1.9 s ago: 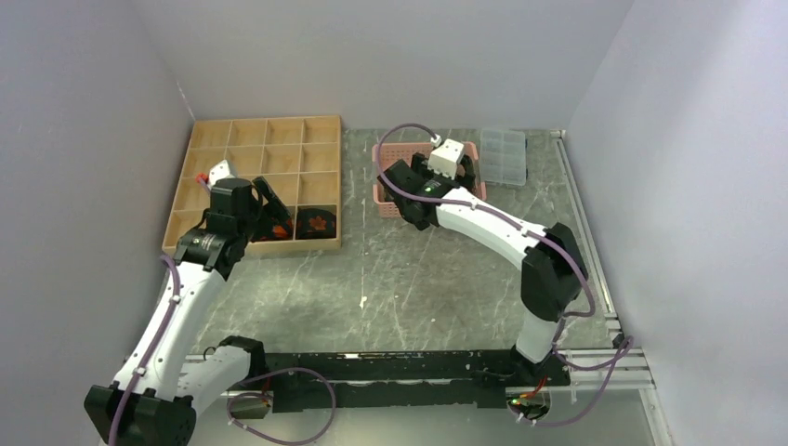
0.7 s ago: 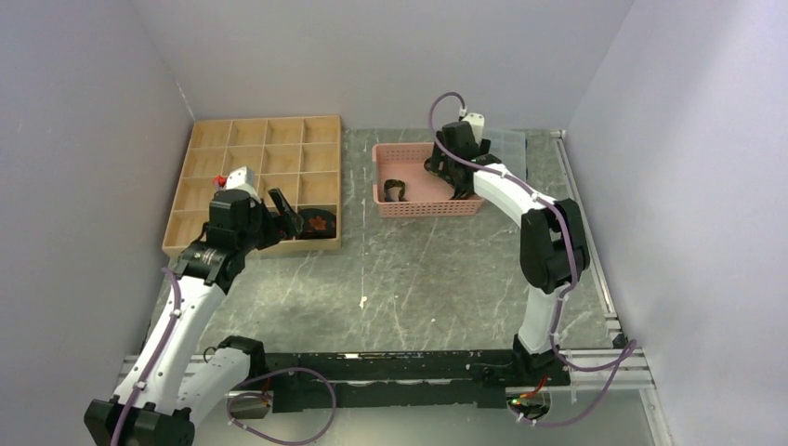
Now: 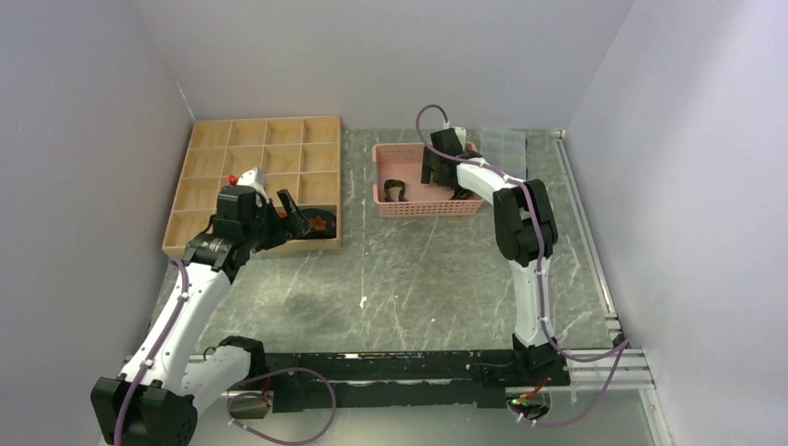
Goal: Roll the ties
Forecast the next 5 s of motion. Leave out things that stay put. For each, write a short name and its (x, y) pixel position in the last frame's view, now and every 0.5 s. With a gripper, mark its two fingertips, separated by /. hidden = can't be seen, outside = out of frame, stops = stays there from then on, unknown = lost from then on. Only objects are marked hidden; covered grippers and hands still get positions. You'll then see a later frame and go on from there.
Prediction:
blue tie with yellow flowers: (436, 179) (436, 180) (441, 151) (468, 189) (474, 214) (477, 249) (454, 250) (446, 260) (423, 276) (432, 273) (433, 352)
robot's left gripper: (280, 235)/(310, 224) (280, 235)/(310, 224) (276, 232)/(306, 221) (291, 213)/(319, 208) (350, 202)/(371, 218) (412, 174)/(414, 217) (463, 229)/(448, 272) (460, 266)/(460, 266) (411, 257)/(411, 257) (431, 251)/(432, 251) (454, 360)/(454, 360)
robot's right gripper: (431, 181)/(461, 184) (440, 183)/(440, 183) (445, 111)/(445, 112) (478, 169)/(479, 169) (478, 185)/(479, 184) (484, 203)/(485, 202) (465, 213)/(465, 213) (454, 216)/(458, 214) (503, 197)/(525, 214) (516, 204)/(543, 224) (528, 204)/(560, 222)

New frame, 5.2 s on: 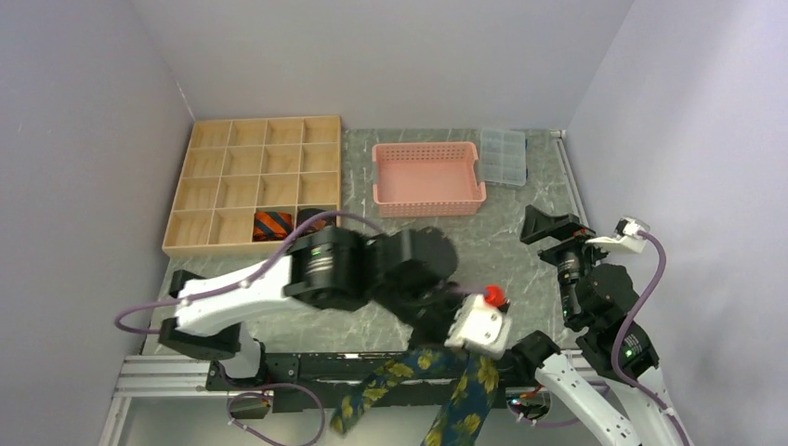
blue tie with yellow flowers: (433, 388) (411, 301) (401, 287) (401, 285) (401, 279) (402, 265) (421, 256) (420, 253) (418, 253) (417, 255) (425, 256)
pink plastic basket: (428, 179) (426, 172) (422, 161) stops
robot's left gripper: (471, 352)/(471, 353) (433, 245)/(434, 247) (397, 202)/(417, 224) (384, 316)/(406, 341) (356, 333)/(382, 348) (349, 331)/(349, 331) (355, 315)/(355, 315) (350, 296)/(350, 296) (345, 291)/(345, 291) (346, 287)/(346, 287) (349, 278)/(349, 278)
robot's right gripper: (530, 204)/(562, 222) (524, 207)/(557, 224) (504, 219)/(538, 233) (456, 225)/(486, 234) (425, 253)/(457, 255) (436, 245)/(468, 251) (497, 203)/(525, 223) (460, 243)/(493, 254) (466, 232)/(498, 245) (471, 236)/(501, 249) (507, 237)/(534, 257)

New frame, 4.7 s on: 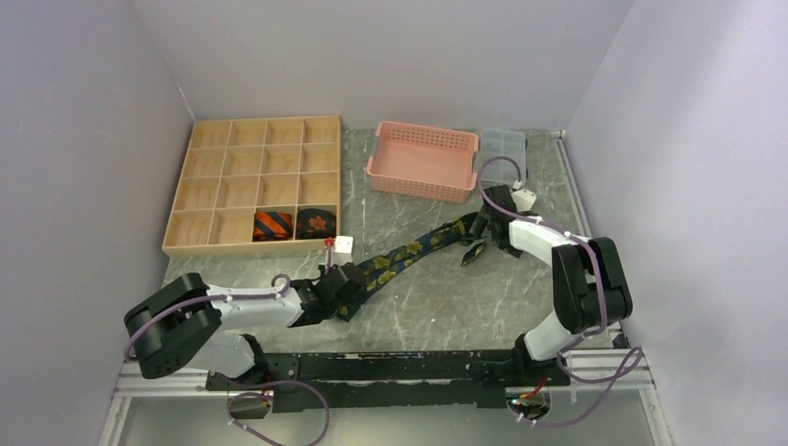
blue tie with yellow flowers: (416, 255) (430, 256) (435, 255) (435, 255) (435, 255) (442, 247) (448, 240) (446, 242) stops
robot's left gripper: (346, 283)/(346, 283) (352, 277)/(352, 277) (351, 272)/(351, 272) (337, 269)/(355, 273) (363, 286)/(371, 289) (362, 273)/(362, 273) (361, 272)/(361, 272) (355, 285)/(355, 285) (325, 281)/(343, 283) (327, 284)/(345, 289) (344, 282)/(351, 285)
robot's right gripper: (483, 234)/(512, 249) (515, 237)/(541, 258) (511, 213)/(539, 231) (494, 245)/(519, 258) (492, 248)/(514, 260) (526, 246)/(546, 263) (569, 202)/(592, 216) (512, 207)/(537, 223) (446, 230)/(472, 239) (416, 244)/(441, 249) (429, 247)/(439, 250)

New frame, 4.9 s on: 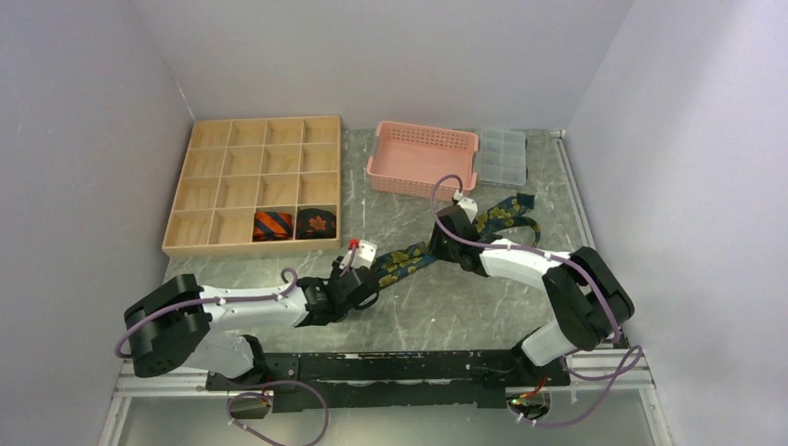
blue tie with yellow flowers: (443, 245) (441, 246) (438, 247) (436, 248) (436, 248) (435, 248) (432, 249) (428, 250) (427, 250) (428, 248) (432, 243)
robot's left gripper: (343, 280)/(352, 284) (346, 287)/(346, 287) (332, 283)/(349, 288) (369, 255)/(394, 268) (387, 250)/(401, 259) (395, 257)/(395, 257) (377, 273)/(377, 273) (359, 298)/(359, 298) (349, 286)/(366, 292) (381, 282)/(388, 285) (391, 271)/(395, 272)
robot's right gripper: (429, 247)/(440, 250) (434, 249)/(439, 250) (442, 251)/(446, 253) (434, 251)/(441, 253) (433, 250)/(438, 252) (435, 249)/(439, 250) (435, 248)/(439, 249) (435, 246)/(439, 248) (434, 246)/(438, 247) (439, 250)/(452, 255) (489, 249)/(505, 258)

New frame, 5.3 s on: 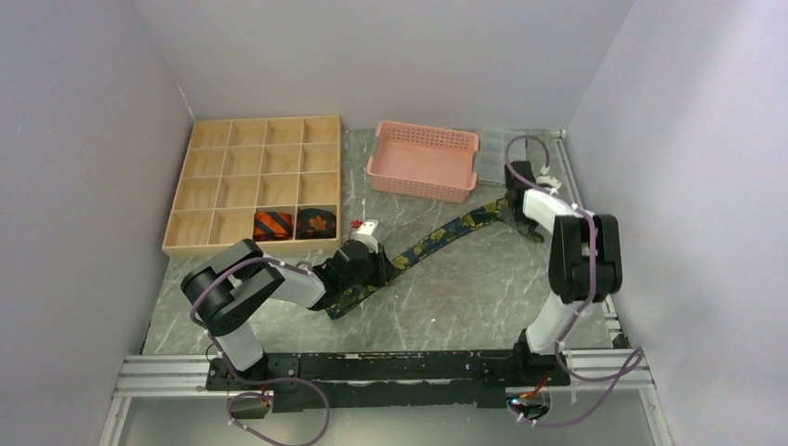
blue tie with yellow flowers: (436, 241) (439, 240) (440, 239) (440, 239) (440, 239) (440, 239) (441, 240) (446, 245) (451, 250) stops
robot's left gripper: (394, 271)/(397, 272) (394, 272)/(398, 272) (392, 290)/(398, 292) (385, 294)/(398, 301) (364, 291)/(379, 297) (362, 317)/(377, 325) (372, 307)/(388, 312) (370, 271)/(385, 272) (360, 282)/(376, 285) (311, 274)/(339, 270) (301, 275)/(330, 270)
robot's right gripper: (511, 224)/(525, 234) (539, 195)/(552, 205) (513, 198)/(528, 210) (494, 199)/(509, 208) (518, 215)/(528, 227) (488, 194)/(502, 204) (489, 201)/(499, 209) (514, 218)/(521, 228) (502, 225)/(517, 242) (403, 215)/(426, 217) (387, 206)/(408, 205)

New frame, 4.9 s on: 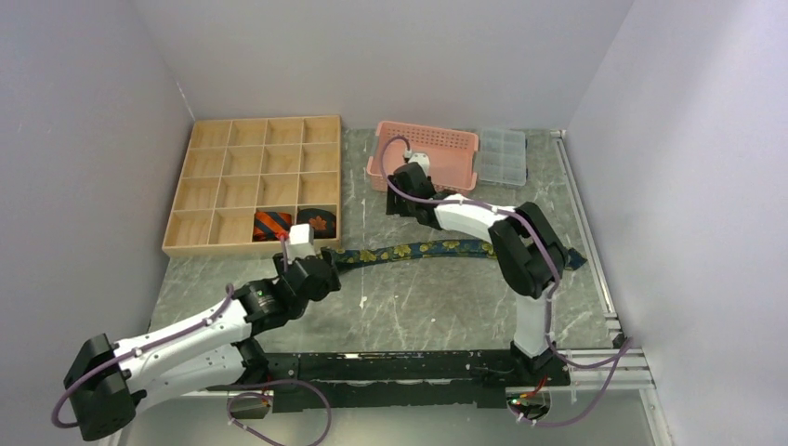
robot's left gripper: (306, 273)/(335, 269) (289, 281)/(318, 274) (294, 284)/(322, 278) (305, 279)/(332, 275) (331, 270)/(347, 268) (329, 272)/(336, 270) (327, 267)/(334, 265) (327, 277)/(328, 276) (314, 275)/(326, 270) (299, 285)/(316, 277) (296, 274)/(317, 264)
robot's right gripper: (390, 207)/(412, 207) (369, 227)/(389, 221) (370, 256)/(389, 247) (368, 252)/(390, 245) (389, 265)/(403, 262) (380, 260)/(391, 259) (379, 261)/(390, 261) (382, 263)/(393, 262) (372, 261)/(381, 260) stops

